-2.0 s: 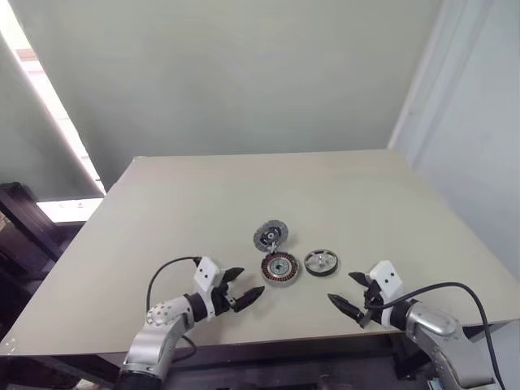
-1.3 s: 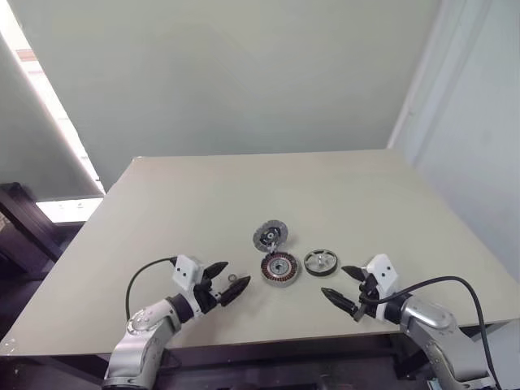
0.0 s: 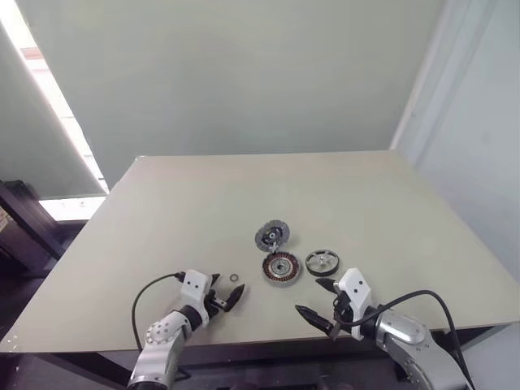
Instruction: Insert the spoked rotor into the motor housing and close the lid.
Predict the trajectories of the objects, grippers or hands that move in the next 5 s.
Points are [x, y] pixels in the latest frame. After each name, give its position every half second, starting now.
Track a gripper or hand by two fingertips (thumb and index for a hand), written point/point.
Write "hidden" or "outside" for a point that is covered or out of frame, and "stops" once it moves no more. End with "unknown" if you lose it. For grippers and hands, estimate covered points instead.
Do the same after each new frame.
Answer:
left gripper: [220, 274]/[245, 284] [227, 274]/[243, 282] [233, 274]/[241, 279] [233, 265]/[236, 267] [242, 251]/[245, 253] [227, 272]/[236, 278] [226, 269]/[242, 277] [226, 266]/[248, 277] [228, 269]/[244, 277] [230, 272]/[240, 278] [232, 275]/[236, 278]

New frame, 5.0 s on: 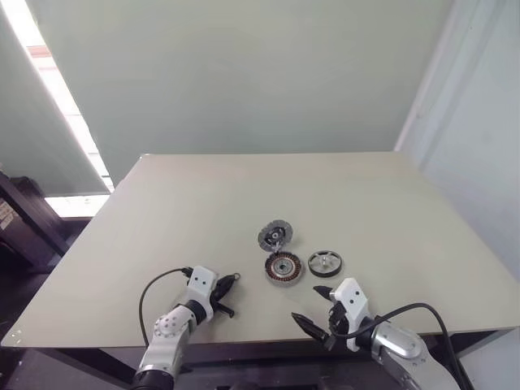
small metal ring: [235, 277] [235, 277] [235, 277] [235, 277] [326, 179] stops
left gripper: [232, 275]/[236, 278] [221, 275]/[240, 284] [223, 273]/[245, 284] [228, 272]/[243, 279] [232, 266]/[238, 269] [228, 262]/[233, 265] [214, 265]/[239, 276] [214, 262]/[239, 274] [220, 266]/[244, 278] [222, 272]/[245, 285] [226, 271]/[249, 284]
right gripper: [313, 288]/[292, 313] [313, 288]/[292, 313] [311, 289]/[290, 314] [311, 289]/[290, 314] [311, 289]/[290, 314] [311, 287]/[290, 313] [316, 282]/[296, 308] [319, 275]/[300, 301] [327, 268]/[307, 291] stops

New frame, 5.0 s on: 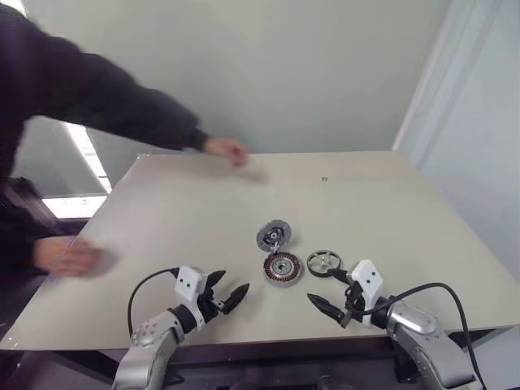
small metal ring: [326, 179] [326, 179] [278, 206] [241, 292] [241, 292] [241, 292] [241, 292] [236, 287] stops
left gripper: [226, 271]/[249, 284] [228, 272]/[252, 285] [223, 274]/[246, 288] [219, 282]/[241, 296] [215, 284]/[237, 298] [228, 275]/[248, 292] [229, 277]/[247, 292] [234, 281]/[243, 287] [232, 251]/[240, 257] [224, 284]/[232, 289] [227, 283]/[235, 289]
right gripper: [327, 271]/[307, 294] [328, 271]/[308, 295] [327, 275]/[307, 298] [326, 276]/[306, 299] [322, 277]/[302, 300] [319, 280]/[298, 303] [320, 280]/[299, 304] [320, 280]/[299, 304] [319, 277]/[298, 301] [316, 278]/[295, 302] [314, 284]/[293, 309]
hand on the left: [91, 243]/[102, 255] [139, 242]/[136, 254] [139, 243]/[136, 255] [138, 243]/[135, 255] [139, 241]/[136, 254] outside outside outside outside outside outside
hand on the right: [236, 163]/[243, 165] [323, 180]/[331, 180] [275, 205]/[282, 206] [233, 283]/[240, 284] [219, 247]/[226, 249] outside outside outside outside outside outside

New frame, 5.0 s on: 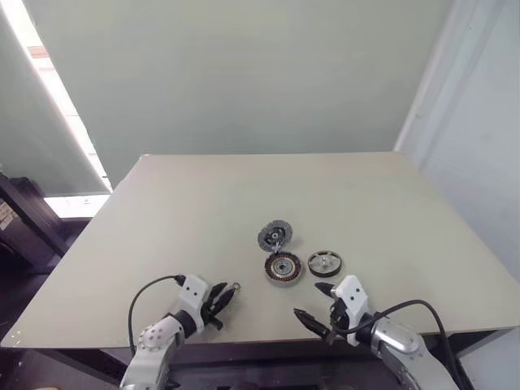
small metal ring: [235, 287] [233, 286] [233, 286] [236, 280] [227, 272] [263, 269] [281, 259] [283, 262] stops
left gripper: [227, 283]/[235, 289] [225, 281]/[247, 295] [225, 281]/[247, 294] [232, 276]/[244, 283] [224, 268]/[232, 273] [262, 265]/[268, 271] [279, 254]/[284, 263] [280, 257]/[286, 265] stops

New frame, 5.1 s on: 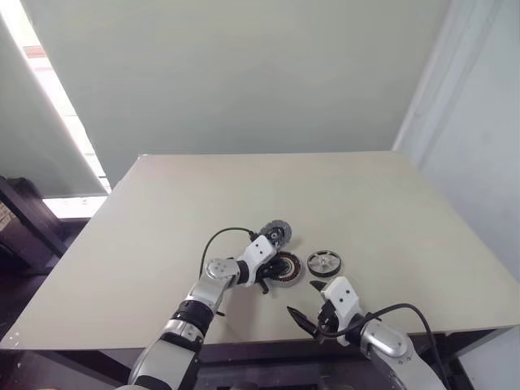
left gripper: [283, 258]/[288, 266] [282, 259]/[287, 267] [281, 256]/[288, 270] [277, 248]/[288, 271] [265, 245]/[281, 267] [237, 262]/[256, 277] [246, 262]/[260, 272] [273, 257]/[275, 260] [279, 262]/[281, 265] [278, 263]/[280, 266] [268, 251]/[270, 253]
right gripper: [310, 282]/[287, 306] [309, 282]/[287, 306] [309, 282]/[286, 306] [309, 282]/[286, 306] [309, 278]/[286, 302] [310, 265]/[287, 286] [310, 264]/[287, 285] [311, 271]/[288, 291] stops

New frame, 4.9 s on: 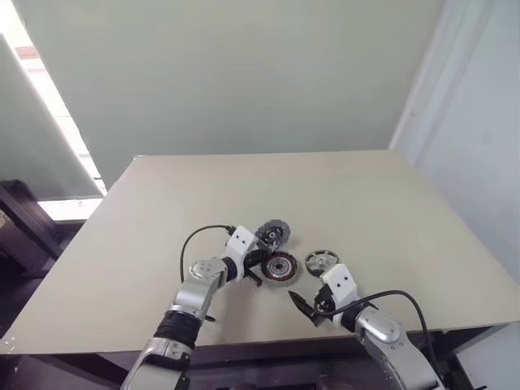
spoked rotor: [323, 262] [323, 262] [323, 262] [323, 262] [323, 262] [323, 262] [321, 262] [319, 257] [317, 252] [290, 248] [277, 263]
left gripper: [267, 251]/[270, 253] [271, 250]/[273, 253] [246, 256]/[264, 270] [237, 266]/[257, 276] [247, 277]/[257, 280] [252, 272]/[255, 273] [251, 268]/[253, 269] [250, 266]/[252, 268] [248, 266]/[251, 267] stops
right gripper: [311, 271]/[288, 291] [311, 271]/[288, 291] [311, 272]/[287, 294] [321, 273]/[296, 294] [338, 269]/[313, 276] [334, 264]/[325, 257] [322, 264]/[315, 255] [319, 262]/[316, 259] [318, 258]/[315, 255] [293, 256]/[291, 252] [281, 271]/[279, 267]

